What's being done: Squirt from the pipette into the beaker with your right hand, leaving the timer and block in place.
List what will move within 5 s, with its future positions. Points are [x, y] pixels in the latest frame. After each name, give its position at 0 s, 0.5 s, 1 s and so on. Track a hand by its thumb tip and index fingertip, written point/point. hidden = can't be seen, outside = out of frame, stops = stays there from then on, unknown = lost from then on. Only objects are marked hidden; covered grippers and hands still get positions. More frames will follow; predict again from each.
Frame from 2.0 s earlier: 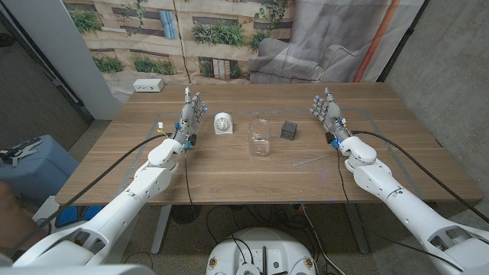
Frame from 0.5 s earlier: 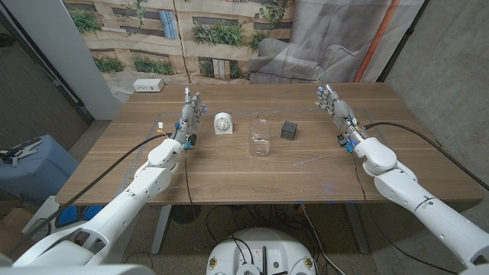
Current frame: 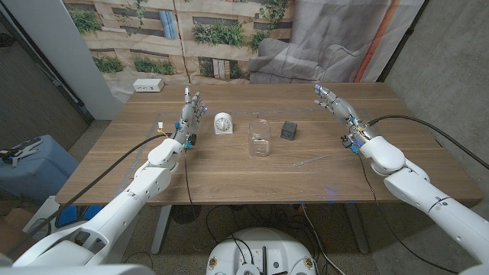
right robot hand: [316, 91]/[316, 86] [313, 101]/[312, 89] [309, 110]/[308, 92] [307, 121]/[305, 98] [306, 131]/[303, 105] [309, 140]/[300, 114] [310, 148]/[298, 123] [309, 153]/[297, 128] [307, 157]/[295, 132] [304, 161]/[291, 137] [302, 164]/[290, 142]

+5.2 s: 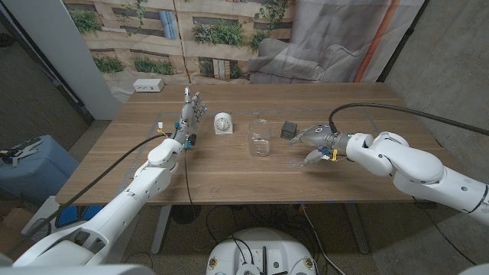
right robot hand: [301, 165]/[290, 144] [301, 165]/[289, 147] [301, 167]/[289, 149] [302, 168]/[290, 152] [302, 169]/[291, 154] [302, 170]/[291, 156] [301, 170]/[292, 158] [301, 170]/[295, 160] stops

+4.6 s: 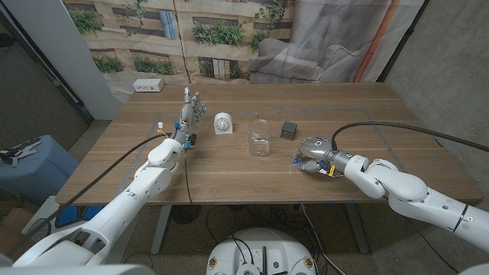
clear plastic pipette: [310, 160] [310, 160] [310, 160] [310, 161] [310, 162] [310, 162] [310, 160] [311, 156] [311, 151] [312, 145] [311, 139]
right robot hand: [299, 167]/[296, 161] [298, 167]/[296, 162] [298, 167]/[296, 162] [298, 167]/[296, 162] [298, 167]/[296, 163] [298, 166]/[296, 163] [297, 163]/[296, 160] [298, 159]/[296, 155] [299, 152]/[297, 148] [300, 143]/[298, 139] [300, 135]/[297, 131]

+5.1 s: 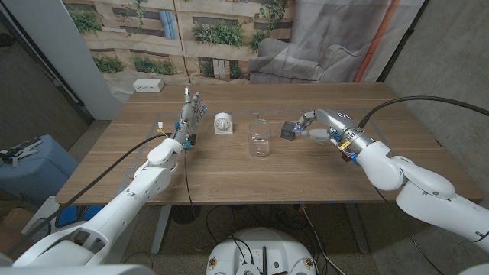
clear plastic pipette: [311, 138] [308, 132] [300, 126] [294, 119] [289, 112] [282, 103] [275, 98] [270, 100] [265, 102] [261, 107] [259, 113]
right robot hand: [300, 134]/[297, 129] [299, 125]/[296, 120] [296, 116]/[293, 111] [293, 107]/[290, 102] [291, 97]/[288, 92] [285, 89]/[283, 83] [278, 83]/[277, 78] [273, 85]/[272, 80] [268, 88]/[267, 82] [264, 92]/[262, 87] [260, 99]/[259, 93]

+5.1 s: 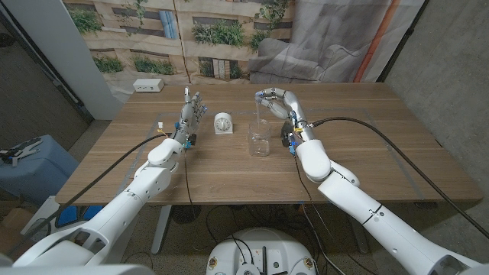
clear plastic pipette: [258, 115] [258, 119] [258, 124] [259, 127] [260, 129] [261, 131] stops
right robot hand: [260, 100]/[258, 95] [260, 105]/[258, 100] [260, 110]/[258, 105] [260, 114]/[259, 109] [262, 116]/[261, 111] [264, 118]/[262, 113] stops

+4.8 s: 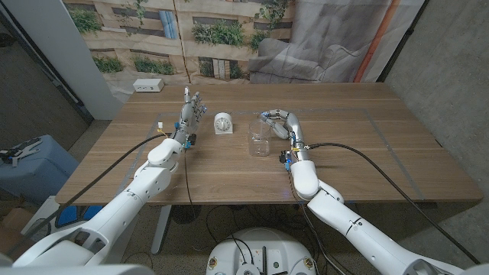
clear plastic pipette: [260, 133] [259, 133] [259, 132] [259, 131] [260, 129] [260, 123] [261, 116] [261, 109] [261, 101] [262, 95] [267, 92]
right robot hand: [264, 119]/[263, 115] [264, 119]/[262, 115] [264, 118]/[263, 114] [265, 117]/[263, 113] [266, 116]/[264, 111] [266, 109]/[265, 104] [267, 102]/[266, 97] [268, 94]/[267, 90] [268, 85]/[268, 80] [270, 79]/[269, 74] [274, 75]/[273, 70]

